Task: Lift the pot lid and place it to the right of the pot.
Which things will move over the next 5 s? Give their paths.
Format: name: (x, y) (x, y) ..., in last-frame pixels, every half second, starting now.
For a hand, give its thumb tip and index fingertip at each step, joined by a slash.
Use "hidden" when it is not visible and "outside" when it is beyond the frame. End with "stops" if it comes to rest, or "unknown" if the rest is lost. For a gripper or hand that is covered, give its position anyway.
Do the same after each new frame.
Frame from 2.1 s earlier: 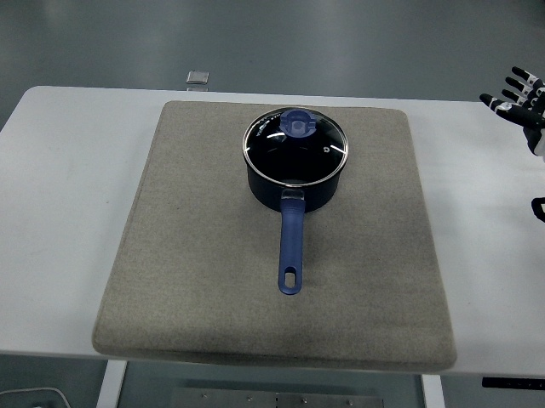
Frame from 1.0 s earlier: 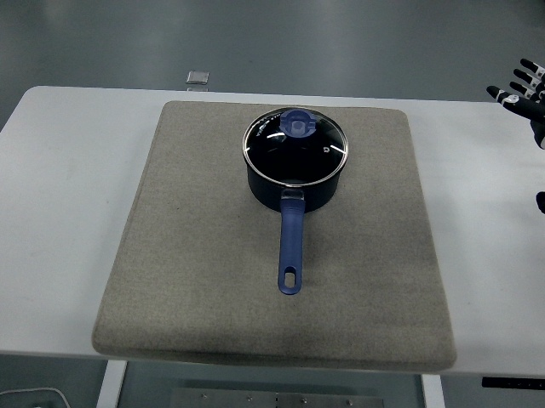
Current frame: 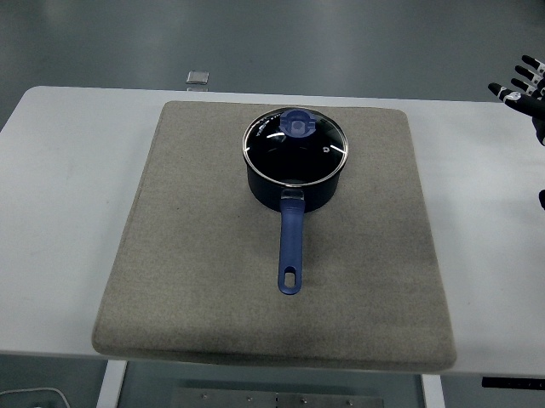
white and black robot hand: (490, 87)/(524, 59) (500, 25)/(531, 0) (459, 15)/(485, 0) (402, 68)/(380, 9) (368, 99)/(321, 32) (353, 122)/(299, 64) (340, 131)/(281, 81) (335, 140)/(268, 101) (330, 139)/(260, 104) stops

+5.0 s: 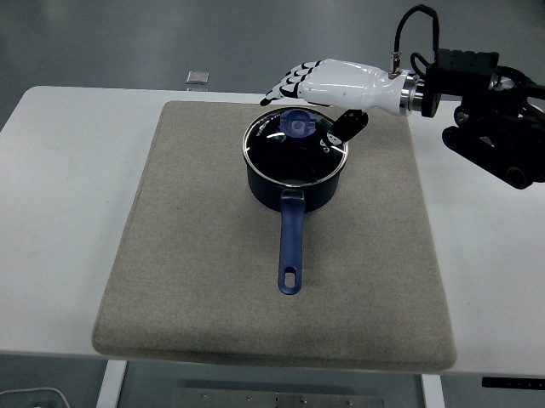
white and black robot hand: (329, 139)/(261, 104) (325, 139)/(261, 102) (327, 146)/(263, 111) (322, 139)/(258, 105) (317, 138)/(255, 106) (320, 141)/(260, 110) (323, 140)/(262, 109) (322, 142)/(264, 115) (322, 143)/(272, 120) stops

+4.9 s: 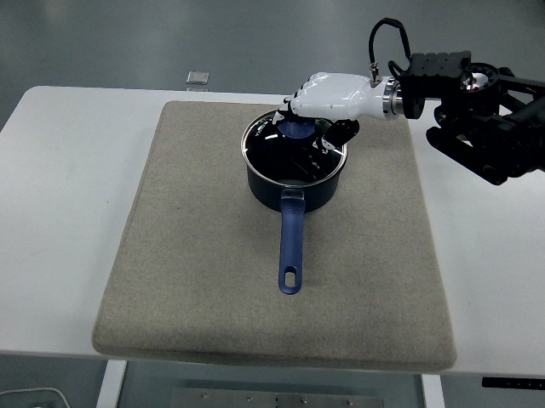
glass pot lid with blue knob: (294, 146) (292, 143) (291, 136) (310, 119) (343, 105) (373, 100) (397, 114) (407, 130) (415, 140) (419, 156) (419, 153)
white and black robot hand: (321, 143)/(274, 122) (320, 139)/(273, 117) (319, 130)/(275, 108) (327, 114)/(291, 97) (353, 99)/(323, 84) (381, 96)/(354, 80) (406, 110)/(379, 94) (416, 126)/(389, 110) (423, 136)/(398, 120) (428, 152)/(403, 135) (428, 149)/(404, 131)

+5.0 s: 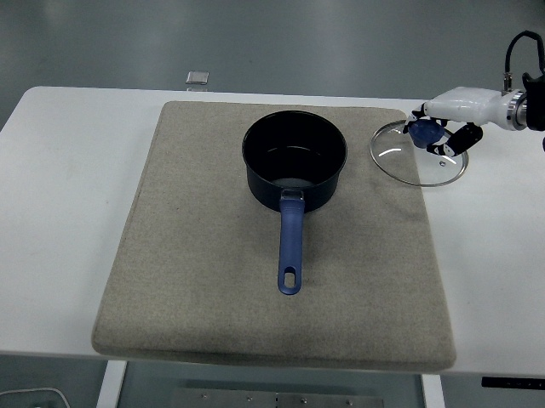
glass pot lid with blue knob: (419, 153) (411, 154) (406, 157) (404, 159) (396, 166) (397, 167) stops
white and black robot hand: (428, 149)/(404, 131) (421, 151)/(398, 132) (416, 154)/(393, 135) (415, 156)/(392, 137) (406, 163)/(384, 144) (406, 166)/(384, 146) (410, 171)/(381, 140) (424, 180)/(392, 138) (431, 168)/(392, 126) (447, 142)/(406, 100) (403, 87)/(368, 40)

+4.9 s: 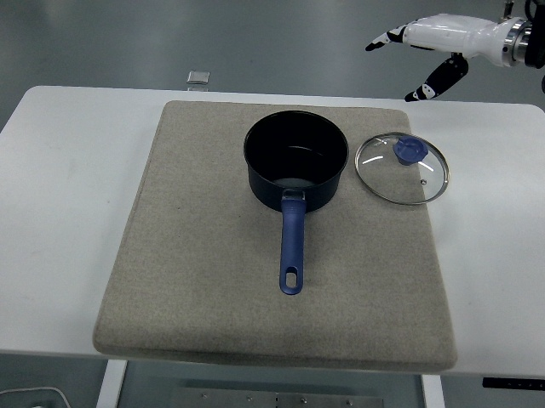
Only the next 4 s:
white and black robot hand: (407, 99)/(367, 48) (382, 28)/(374, 1) (368, 36)/(379, 0) (365, 38)/(377, 0) (365, 55)/(377, 1) (371, 64)/(384, 7) (381, 66)/(398, 13) (394, 65)/(416, 18) (399, 67)/(422, 21)

